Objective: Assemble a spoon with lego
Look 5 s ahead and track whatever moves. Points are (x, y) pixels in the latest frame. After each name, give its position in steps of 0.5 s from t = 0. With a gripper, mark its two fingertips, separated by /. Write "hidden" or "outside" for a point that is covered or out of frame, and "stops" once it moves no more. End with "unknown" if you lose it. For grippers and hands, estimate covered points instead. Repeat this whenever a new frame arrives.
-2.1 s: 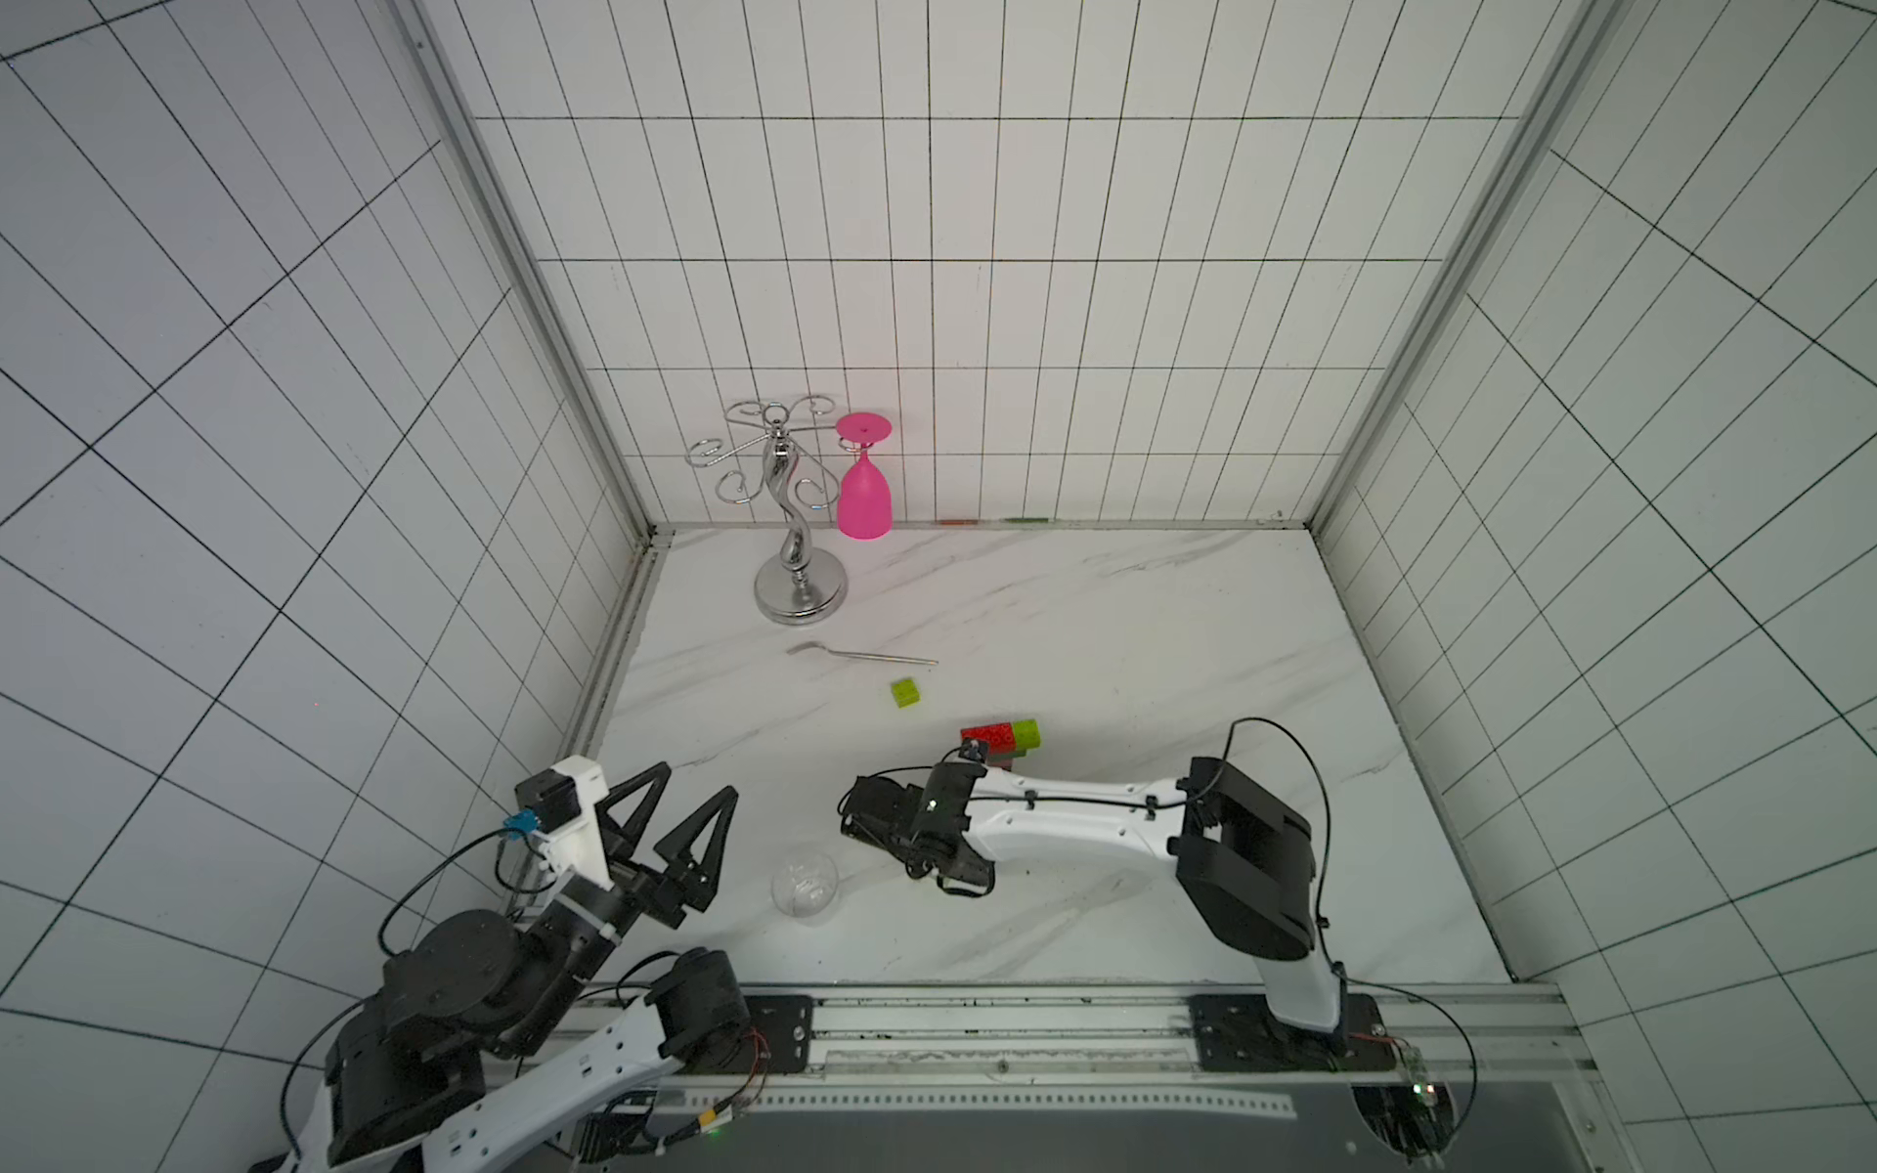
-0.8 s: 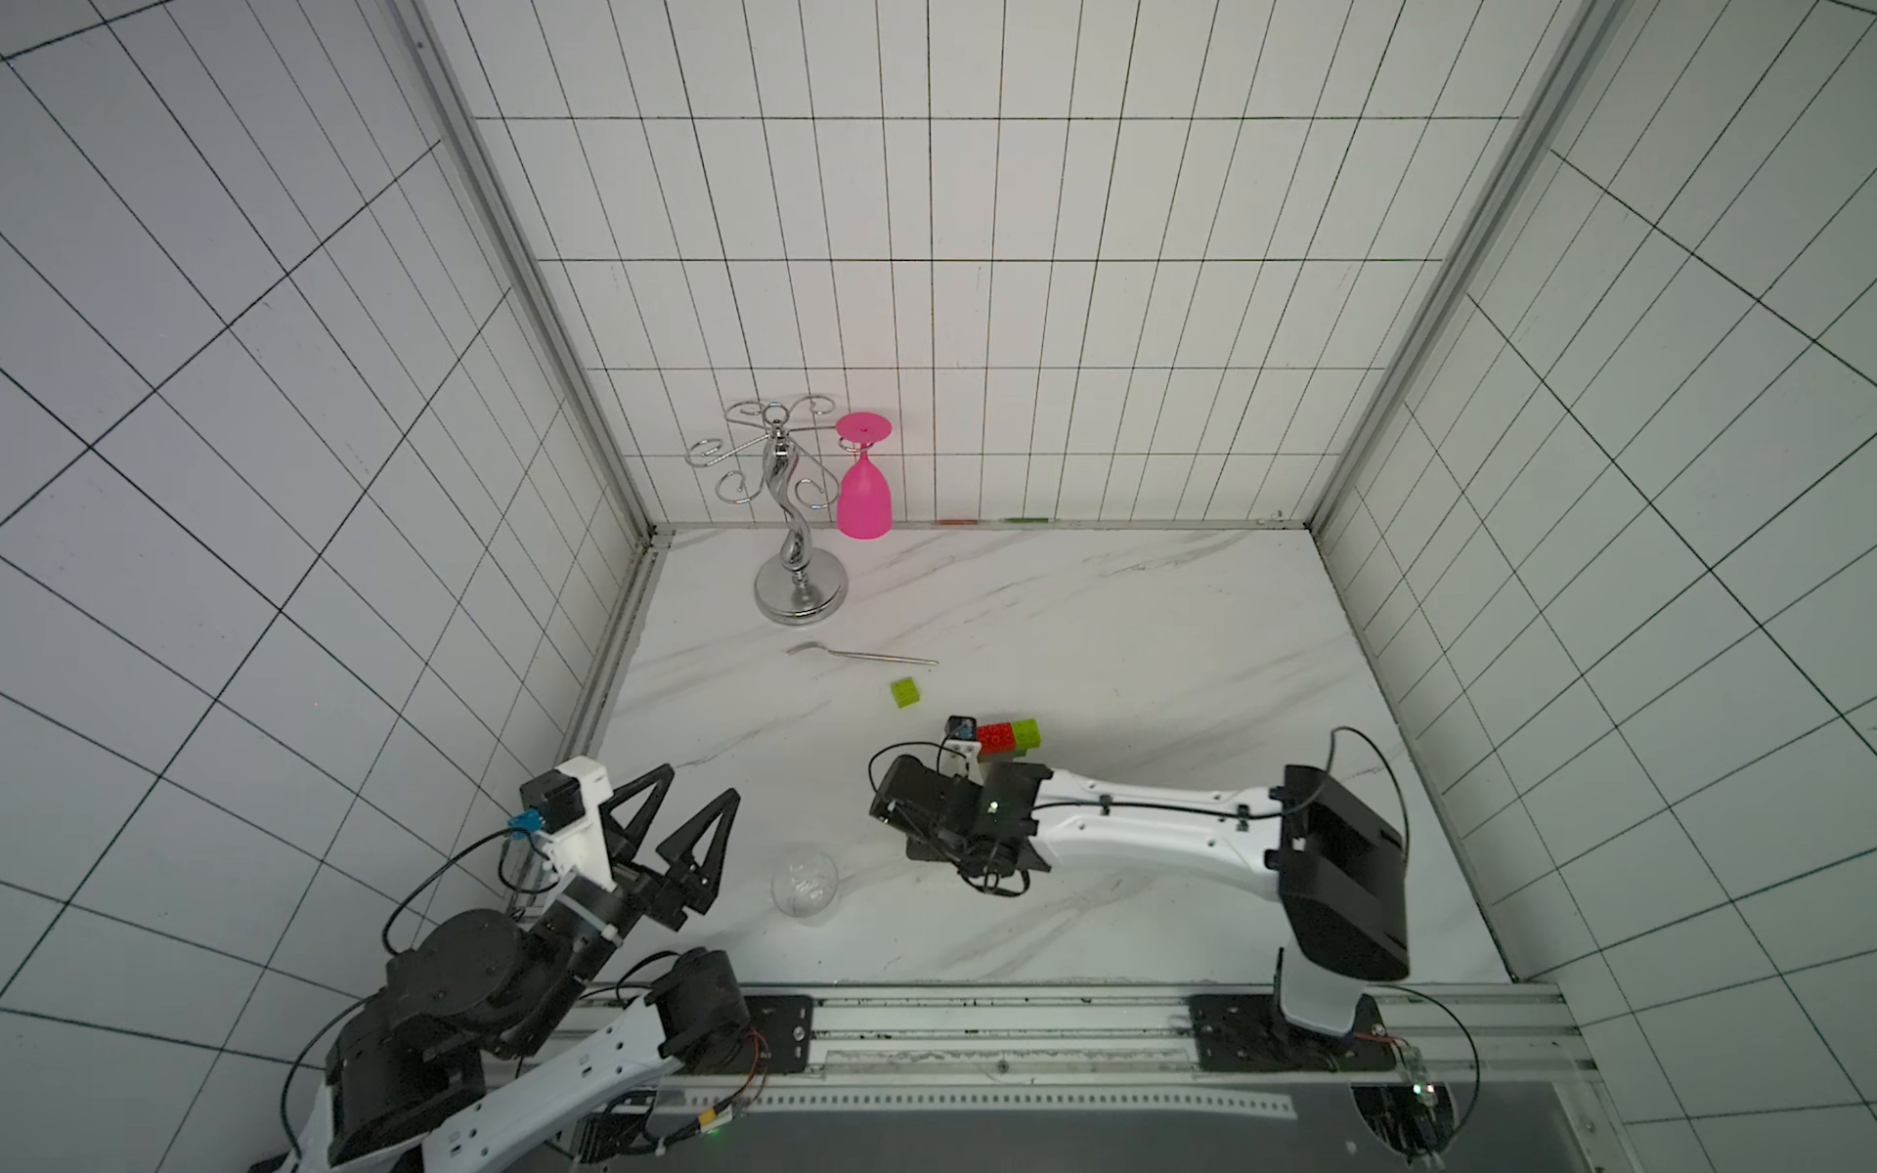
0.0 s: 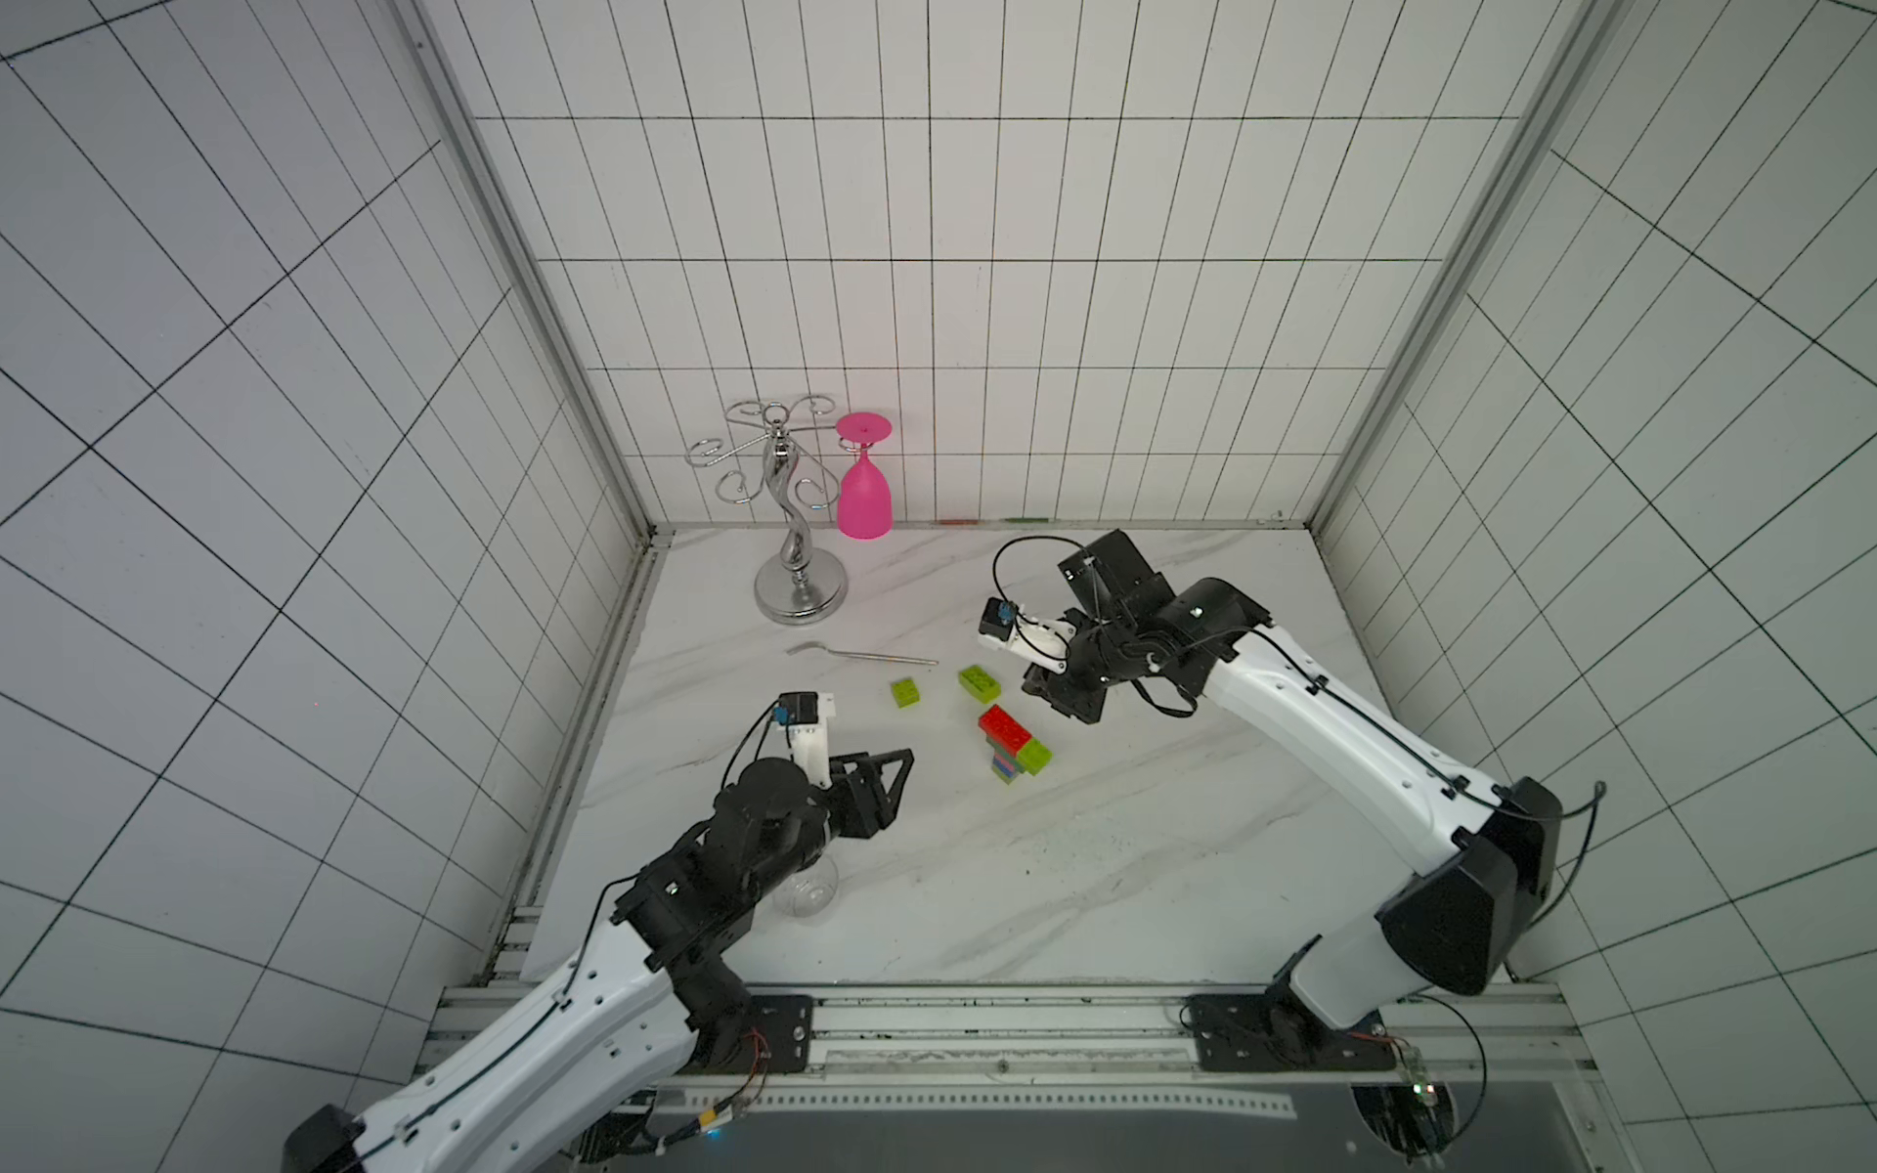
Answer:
long lime green lego brick: (980, 683) (935, 622) (935, 622) (937, 621) (944, 616) (944, 616) (944, 616) (944, 616) (937, 623) (891, 601) (882, 630)
robot's left gripper: (871, 758)/(911, 758) (869, 733)/(901, 724) (918, 611)/(962, 613) (913, 612)/(946, 623) (923, 631)/(952, 643) (924, 594)/(954, 609) (939, 604)/(964, 617) (947, 602)/(965, 613) (945, 608)/(958, 616) (886, 567)/(905, 571) (870, 670)/(889, 674)
robot's right gripper: (1028, 688)/(1031, 678) (1019, 633)/(1035, 607) (1099, 618)/(1135, 603) (1100, 694)/(1134, 681) (1092, 703)/(1123, 689) (1087, 708)/(1116, 692) (1084, 710)/(1113, 695) (1083, 712)/(1110, 697) (1079, 714)/(1106, 700) (1035, 773)/(1066, 752) (1001, 779)/(1041, 748)

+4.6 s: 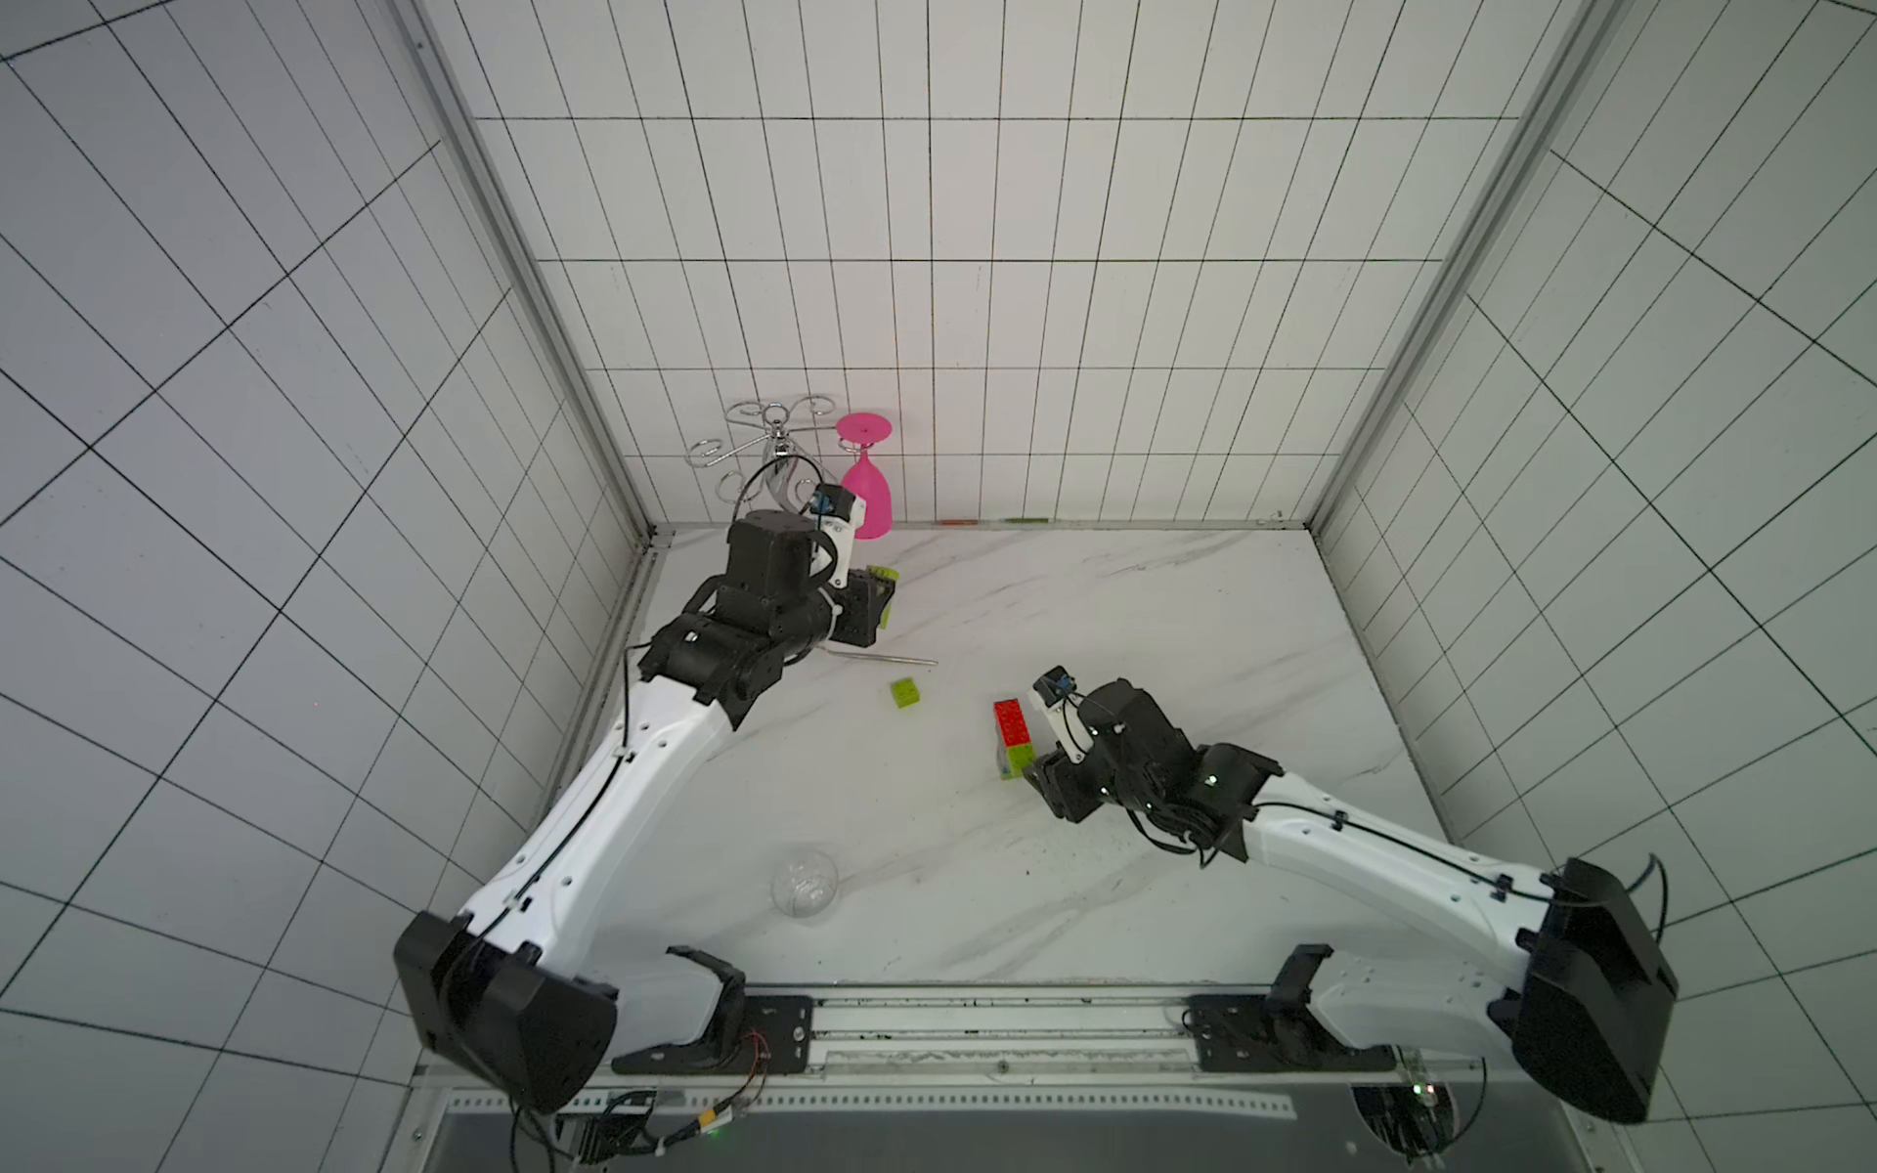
long lime green lego brick: (880, 595) (883, 639) (886, 683) (915, 691) (980, 705) (1016, 719) stops
robot's left gripper: (871, 582)/(891, 586) (872, 668)/(891, 672) (875, 668)/(894, 672) (901, 676)/(919, 682) (992, 674)/(1005, 689) (1029, 713)/(1029, 734) stops
robot's right gripper: (1026, 771)/(1059, 747) (1002, 777)/(1042, 745) (1024, 753)/(1064, 722) (1049, 744)/(1089, 714) (1076, 715)/(1121, 688) (1136, 733)/(1183, 710) stops

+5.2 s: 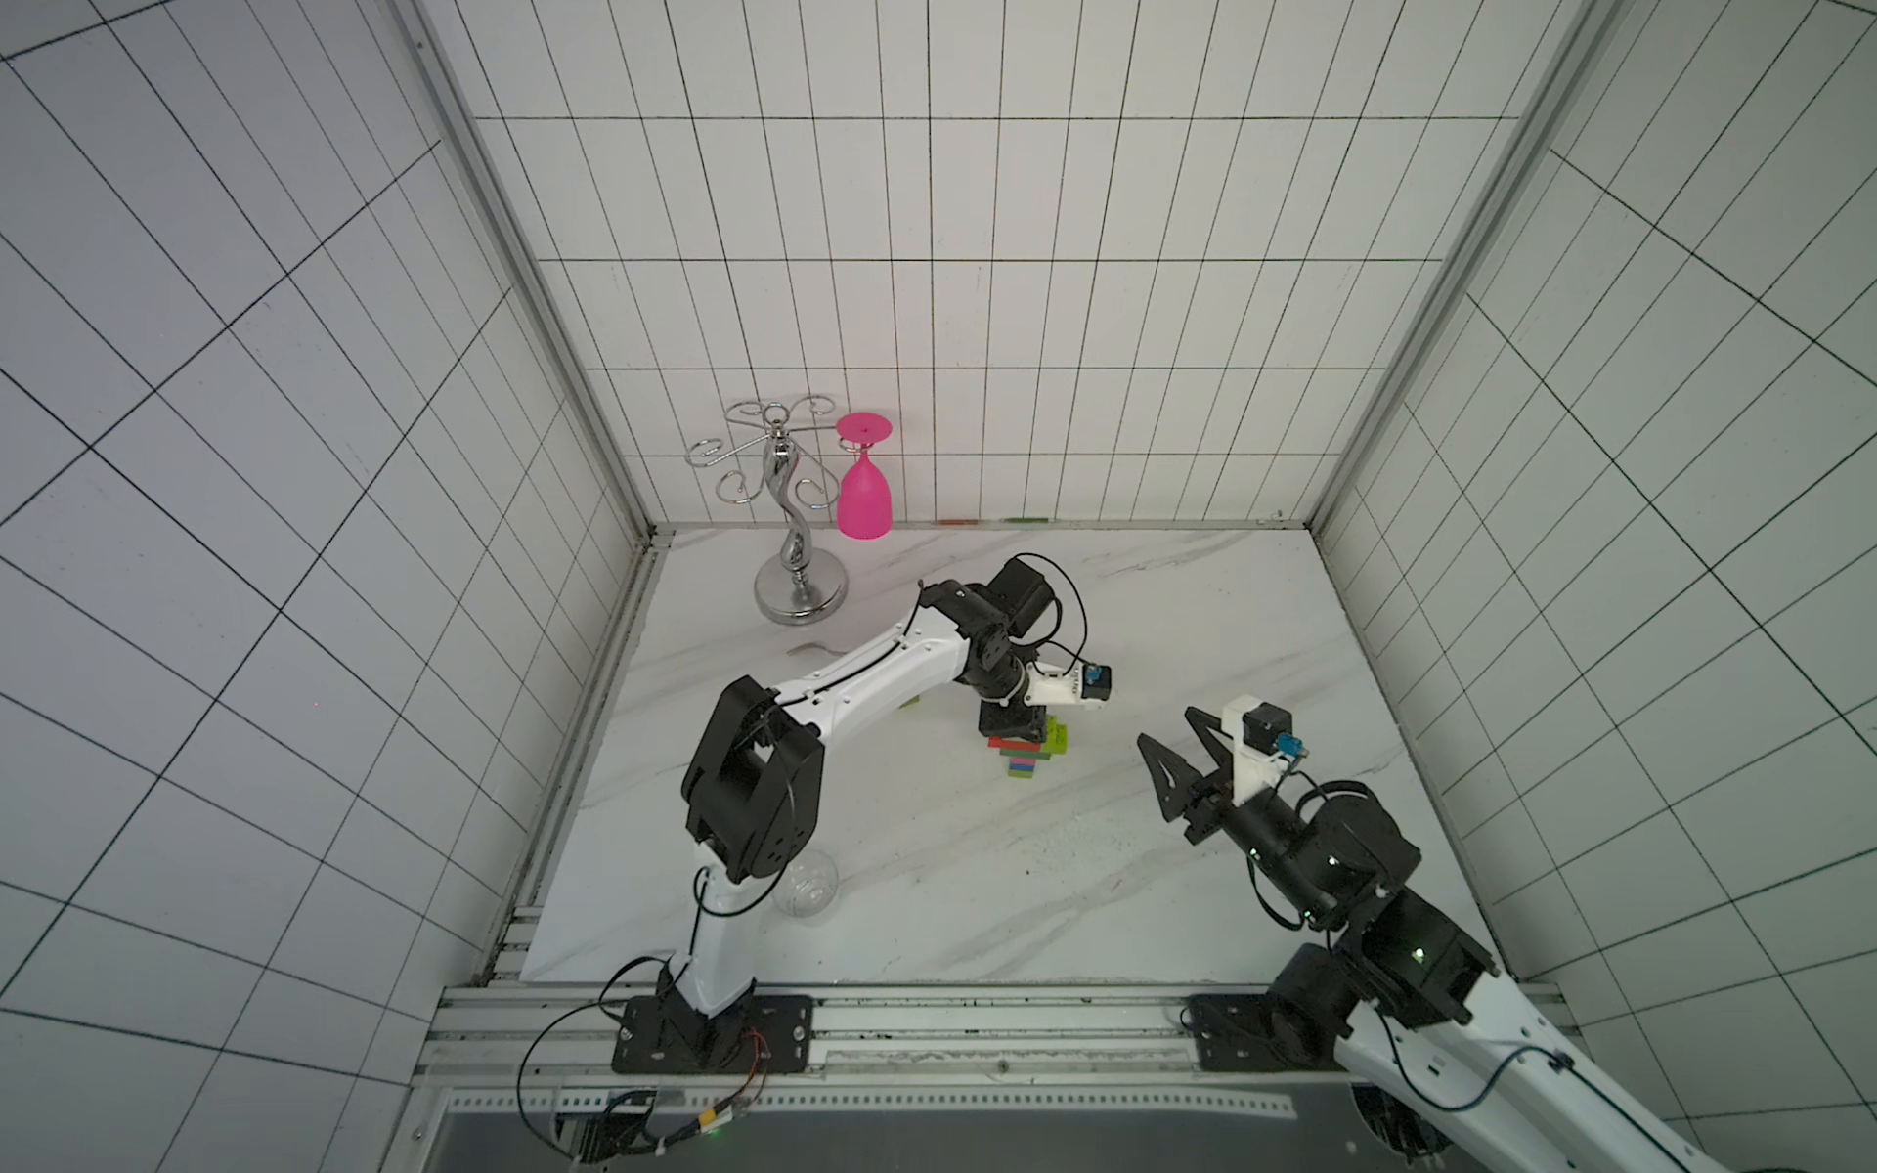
multicolored lego assembly: (1024, 745) (1026, 747) (1027, 748) (1034, 748) (1036, 748) (1034, 749) (1032, 751) (1032, 751) (1020, 754) (1006, 757) (942, 812)
long lime green lego brick: (1018, 724) (1018, 726) (1018, 727) (1026, 727) (1029, 729) (1024, 731) (1021, 733) (1021, 733) (1009, 742) (997, 751) (921, 806)
robot's left gripper: (1040, 723)/(1039, 742) (1043, 729)/(1043, 748) (1035, 730)/(1037, 749) (1051, 729)/(1055, 748) (1050, 730)/(1055, 748) (1037, 732)/(1044, 750) (1031, 733)/(1039, 751) (1031, 733)/(1040, 750) (1028, 728)/(1038, 745) (995, 748)/(1008, 769) (968, 769)/(985, 797)

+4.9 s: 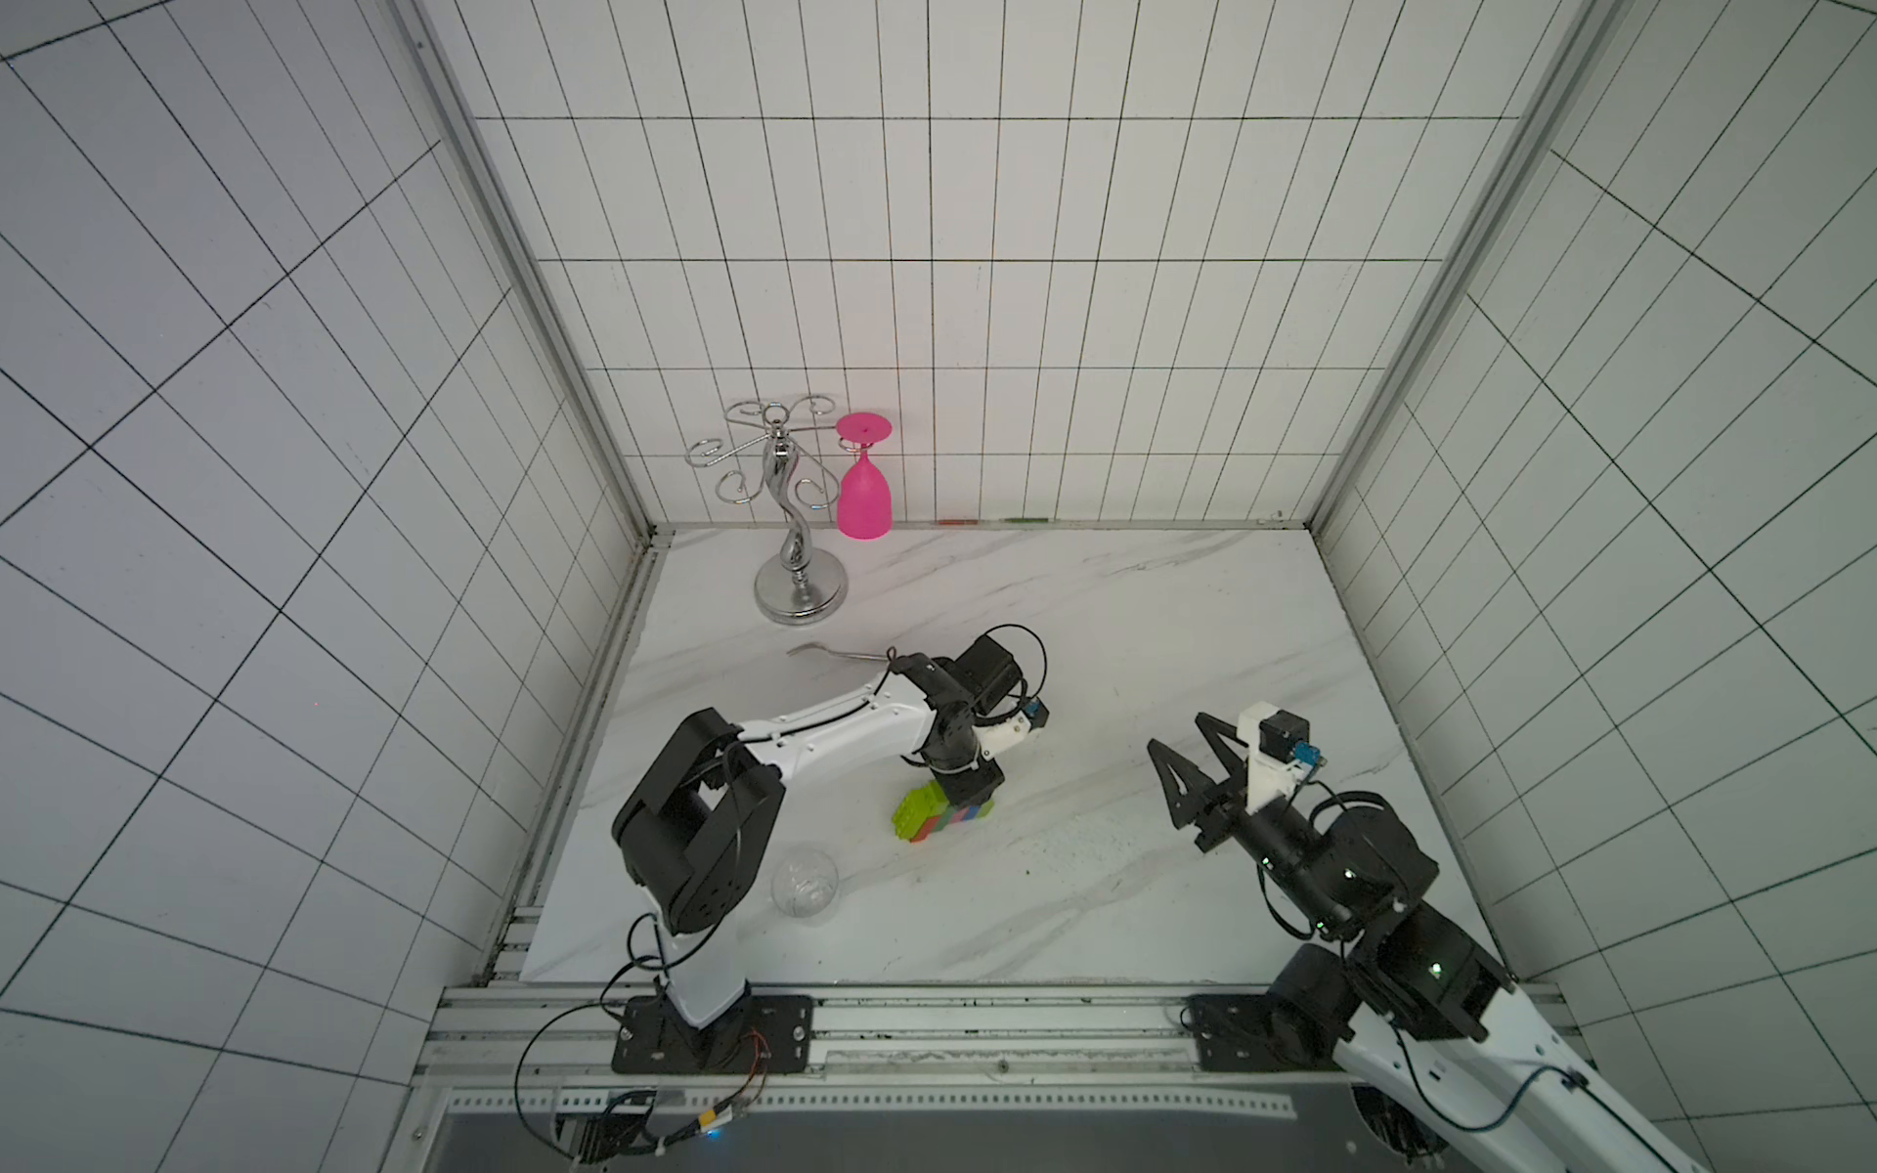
multicolored lego assembly: (942, 812) (942, 812) (942, 812) (942, 812) (942, 812) (940, 812) (946, 800) (964, 768) (982, 737) stops
long lime green lego brick: (921, 806) (921, 806) (921, 806) (921, 806) (921, 806) (921, 806) (931, 792) (956, 754) (980, 717) stops
robot's left gripper: (967, 776)/(983, 801) (925, 684)/(977, 744) (660, 712)/(745, 739) (662, 759)/(745, 782) (665, 764)/(747, 790) stops
robot's right gripper: (1150, 743)/(1196, 719) (1104, 754)/(1144, 724) (984, 801)/(987, 739) (906, 824)/(889, 768) (914, 820)/(894, 770) (919, 829)/(903, 790) (922, 824)/(913, 801) (943, 754)/(941, 727) (983, 734)/(990, 710) (979, 734)/(986, 712) (981, 750)/(992, 717)

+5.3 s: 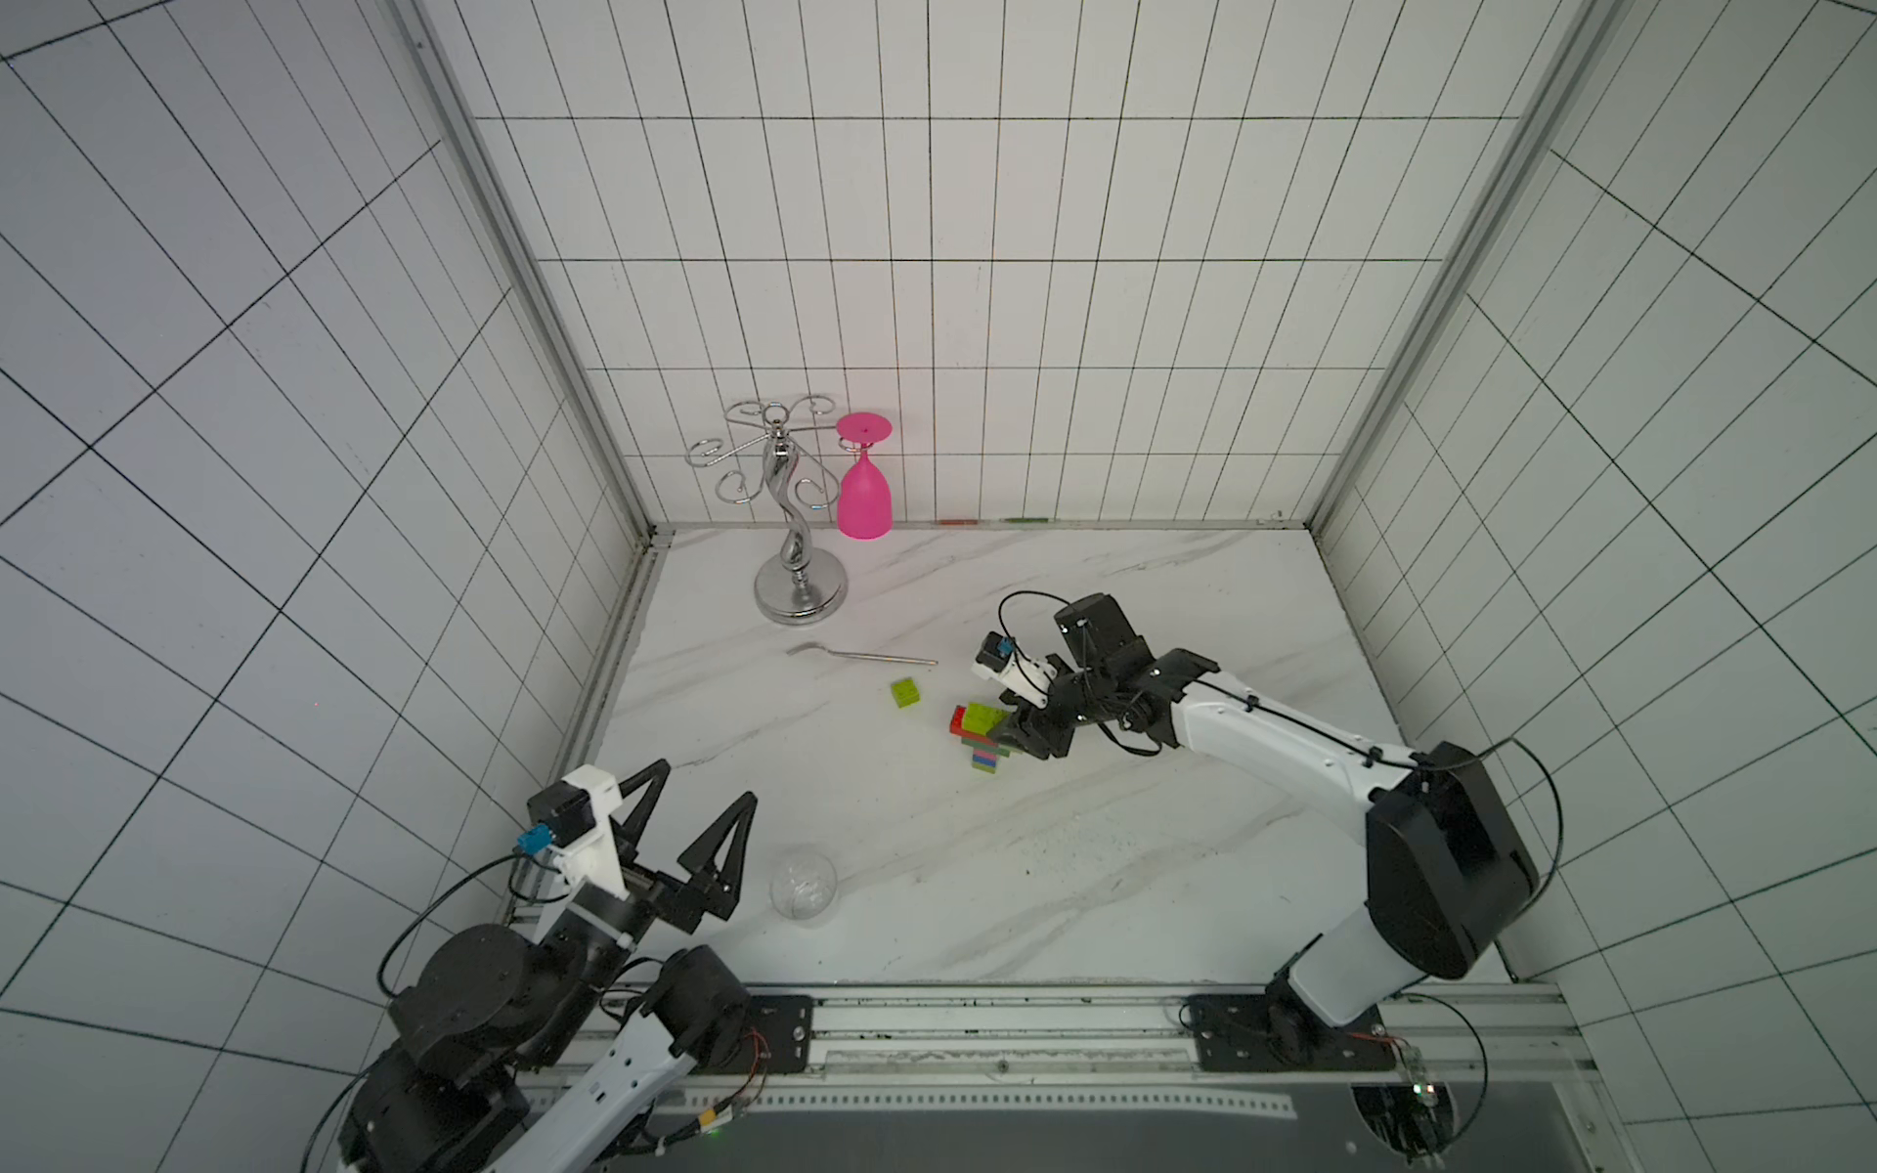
robot's left gripper: (672, 766)/(753, 796) (675, 765)/(756, 796) (678, 765)/(757, 797) (678, 765)/(757, 797) (678, 764)/(758, 796) (678, 764)/(758, 796) (705, 740)/(789, 767) (825, 646)/(876, 662) (876, 669)/(901, 698) (902, 684)/(915, 703) (911, 690)/(919, 704)
robot's right gripper: (988, 737)/(1001, 702) (981, 731)/(993, 697) (984, 729)/(990, 709) (982, 731)/(988, 710) (979, 728)/(985, 707) (980, 733)/(986, 706) (991, 712)/(1005, 660) (1104, 755)/(1160, 707) (1092, 761)/(1143, 719) (1085, 767)/(1132, 723) (1076, 774)/(1121, 729)

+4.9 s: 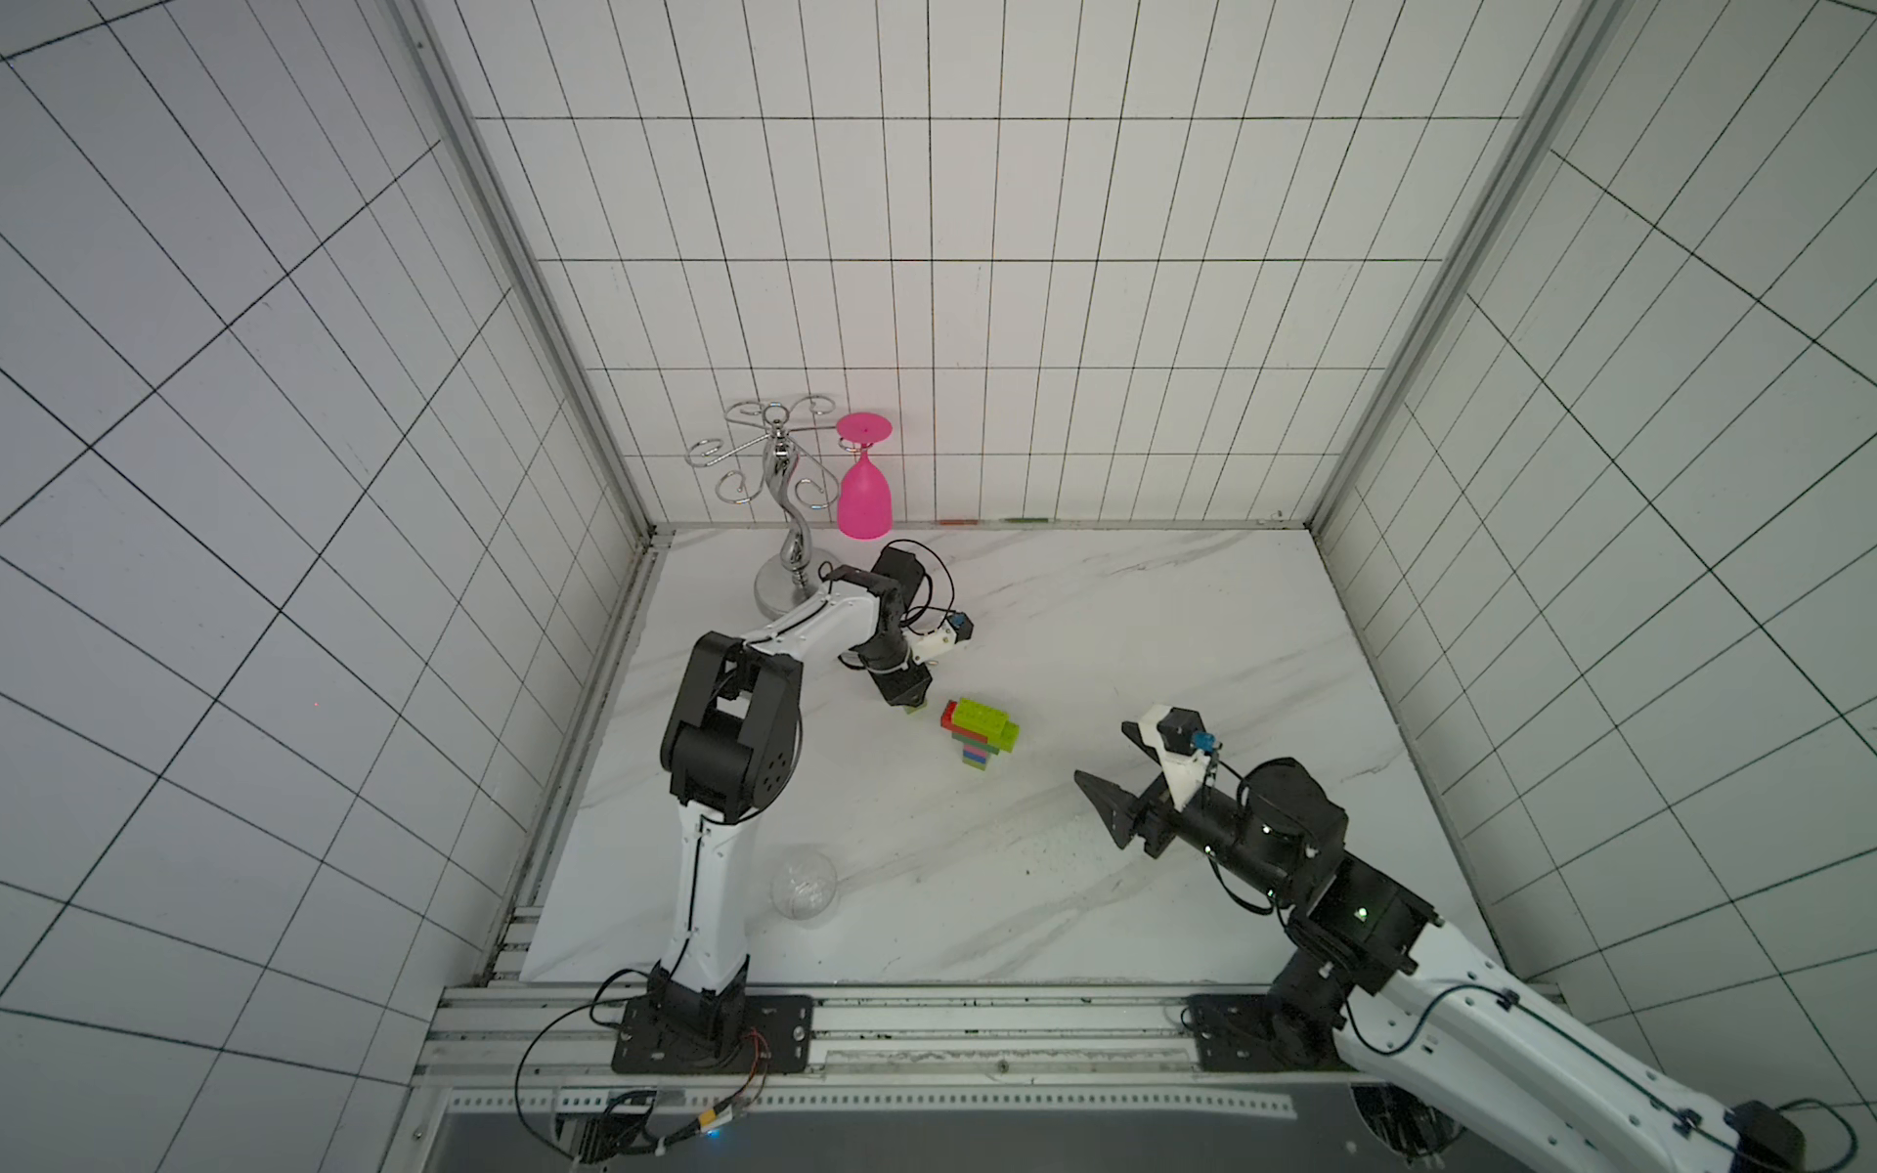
small lime green lego brick: (909, 698) (909, 698) hidden hidden hidden hidden hidden hidden hidden (980, 707) (980, 707)
robot's left gripper: (910, 689)/(918, 703) (890, 647)/(901, 658) (930, 621)/(947, 627) (966, 687)/(984, 694) (970, 699)/(988, 705) (974, 706)/(992, 713) (976, 705)/(993, 712) (975, 709)/(993, 716) (966, 710)/(992, 719) (947, 681)/(1019, 703) (843, 717)/(917, 748)
robot's right gripper: (1076, 774)/(1121, 729) (1077, 773)/(1123, 728) (1084, 767)/(1131, 723) (1087, 763)/(1137, 721) (1088, 762)/(1137, 721) (1089, 763)/(1138, 721) (1089, 763)/(1138, 721) (1091, 764)/(1140, 722) (1091, 765)/(1140, 723) (1076, 770)/(1122, 727) (1029, 805)/(1058, 758)

